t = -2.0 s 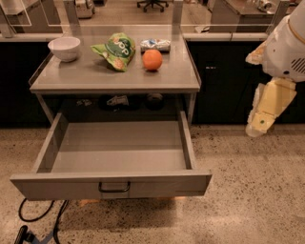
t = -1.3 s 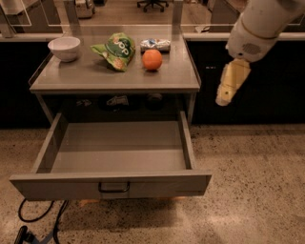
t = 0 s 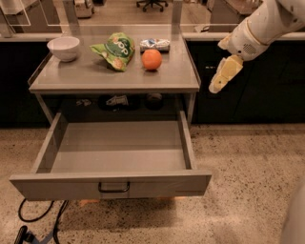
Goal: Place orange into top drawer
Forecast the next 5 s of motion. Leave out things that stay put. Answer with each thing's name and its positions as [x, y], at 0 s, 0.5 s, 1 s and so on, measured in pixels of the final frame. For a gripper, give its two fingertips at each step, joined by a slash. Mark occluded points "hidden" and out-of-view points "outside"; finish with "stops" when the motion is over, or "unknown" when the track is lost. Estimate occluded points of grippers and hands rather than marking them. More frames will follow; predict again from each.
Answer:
robot gripper: [213, 90]/[219, 44] [195, 76]/[201, 40] [178, 63]/[183, 35] [177, 59]/[190, 22] [170, 58]/[184, 22] [163, 56]/[177, 21] [160, 58]/[174, 23] [154, 61]/[169, 25] [148, 64]/[164, 28] [149, 69]/[162, 32] [151, 73]/[163, 35]

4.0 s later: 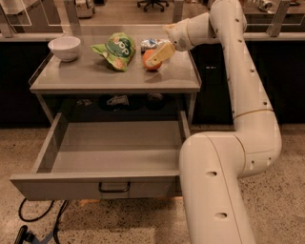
robot gripper: [148, 64]/[164, 28] [149, 69]/[162, 32] [151, 73]/[163, 35] [154, 75]/[166, 37] [156, 77]/[169, 40] [152, 73]/[166, 37] [152, 77]/[165, 40] [148, 78]/[163, 42] [143, 72]/[158, 37] [140, 69]/[155, 35] [141, 71]/[156, 36]

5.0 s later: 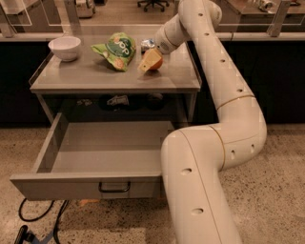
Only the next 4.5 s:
orange: [152, 60] [152, 60] [152, 60] [152, 60] [151, 57] [144, 49] [147, 49] [157, 54] [167, 58] [175, 62]
robot gripper: [141, 71]/[156, 36] [144, 71]/[159, 37] [146, 67]/[158, 43] [147, 62]/[155, 49] [145, 59]/[153, 46] [137, 48]/[144, 40] [129, 51]/[134, 45] [126, 60]/[130, 54] [124, 64]/[132, 50] [120, 70]/[134, 44]

